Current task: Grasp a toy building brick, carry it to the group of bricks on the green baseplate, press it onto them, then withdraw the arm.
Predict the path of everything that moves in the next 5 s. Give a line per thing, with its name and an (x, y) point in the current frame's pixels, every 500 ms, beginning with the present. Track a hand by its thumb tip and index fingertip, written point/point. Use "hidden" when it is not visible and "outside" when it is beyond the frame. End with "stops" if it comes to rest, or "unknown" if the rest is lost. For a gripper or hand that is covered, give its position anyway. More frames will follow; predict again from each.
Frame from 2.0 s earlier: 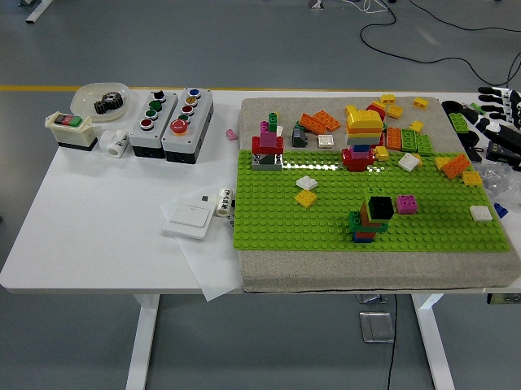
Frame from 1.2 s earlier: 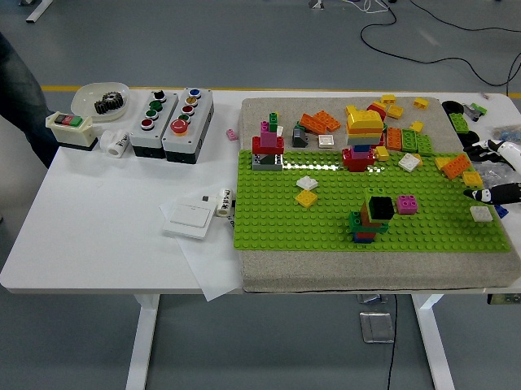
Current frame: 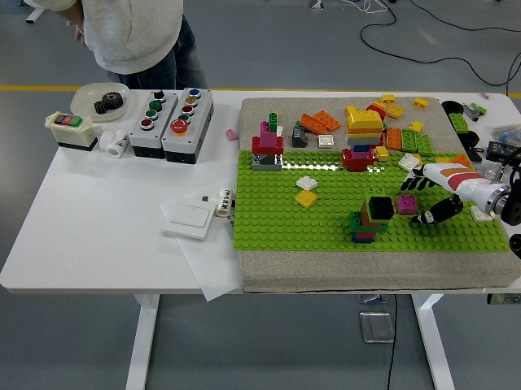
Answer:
magenta square building brick: (406, 204) (406, 204) (406, 205) (407, 205) (408, 206) (405, 205) (406, 197) (409, 176) (414, 144) (400, 163) (388, 188)
white and black robot hand: (411, 220)/(401, 189) (405, 216)/(398, 189) (405, 217)/(401, 193) (406, 216)/(405, 195) (407, 215)/(406, 197) (404, 214)/(405, 196) (403, 204)/(406, 188) (406, 184)/(411, 168) (412, 154)/(417, 134) (399, 174)/(401, 153) (388, 199)/(387, 177)

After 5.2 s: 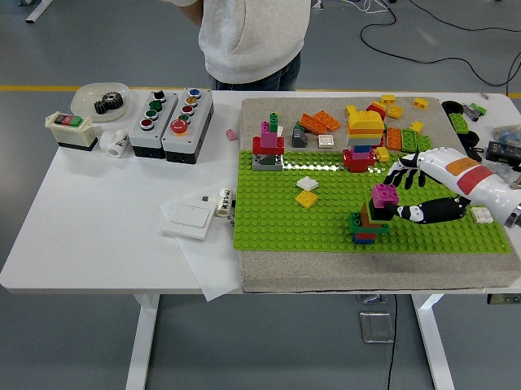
human hand with bracelet on the left: outside outside outside outside outside outside outside outside outside (197, 84)/(194, 82) (220, 72)/(223, 74)
human hand with watch on the right: outside outside outside outside outside outside outside outside outside (394, 71)/(403, 83) (403, 155)/(415, 165)

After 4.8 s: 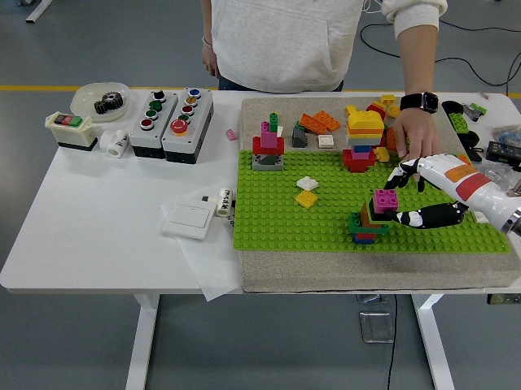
white and black robot hand: (385, 213)/(383, 190) (385, 214)/(383, 185) (383, 208)/(379, 158) (378, 212)/(375, 168) (373, 219)/(372, 187) (372, 216)/(371, 189) (372, 216)/(373, 192) (374, 221)/(374, 198) (375, 224)/(375, 201) stops
human hand with bracelet on the left: (213, 76)/(218, 78) (230, 67)/(231, 69) (227, 71)/(230, 72) stops
human hand with watch on the right: (402, 156)/(413, 167) (404, 153)/(418, 163) (391, 158)/(407, 176) (390, 158)/(407, 176) (390, 158)/(408, 175) (390, 158)/(408, 174) (390, 158)/(409, 172) stops

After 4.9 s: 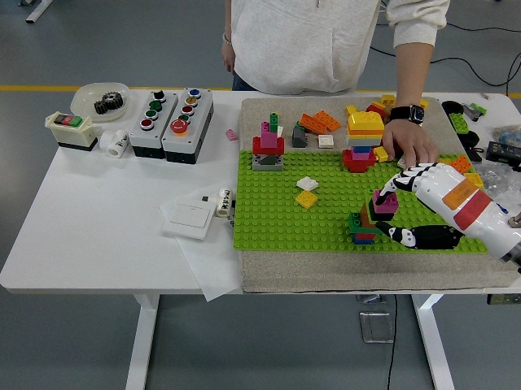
white and black robot hand: (375, 224)/(377, 204) (375, 225)/(377, 205) (378, 224)/(379, 204) (375, 223)/(377, 203) (372, 232)/(373, 210) (371, 231)/(371, 209) (369, 228)/(369, 208) (367, 227)/(367, 207) (367, 227)/(367, 207) (367, 228)/(367, 209) (368, 225)/(366, 204)
human hand with bracelet on the left: (229, 71)/(233, 73) (226, 71)/(230, 74) (203, 84)/(201, 84) (172, 91)/(170, 93) (164, 92)/(161, 94) (161, 92)/(159, 94) (160, 92)/(157, 94) (156, 91)/(153, 94) (154, 89)/(151, 93) (145, 74)/(148, 76) (107, 46)/(111, 48)
human hand with watch on the right: (390, 158)/(410, 170) (391, 157)/(410, 170) (384, 115)/(392, 130) (316, 66)/(322, 66) (290, 66)/(296, 64) (287, 67)/(293, 65) (285, 68)/(292, 66) (277, 58)/(282, 58) (267, 54)/(271, 54) (246, 34)/(250, 35) (219, 33)/(224, 37)

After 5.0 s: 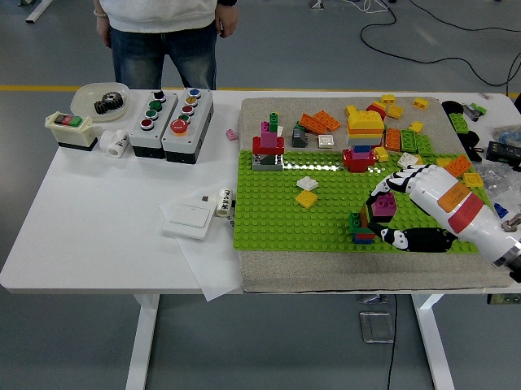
white and black robot hand: (368, 225)/(366, 204) (392, 173)/(395, 149) (459, 102)/(466, 69) (519, 122)/(519, 86) (519, 129)/(514, 87) (519, 134)/(509, 88) (519, 134)/(504, 90) (519, 133)/(500, 90) (518, 132)/(496, 91) (513, 134)/(488, 96) (507, 138)/(480, 101)
human hand with bracelet on the left: (107, 46)/(111, 48) (64, 35)/(68, 37) outside outside outside outside outside outside outside outside outside
human hand with watch on the right: (219, 33)/(224, 37) (138, 36)/(145, 39) (68, 42)/(75, 43) outside outside outside outside outside outside outside outside

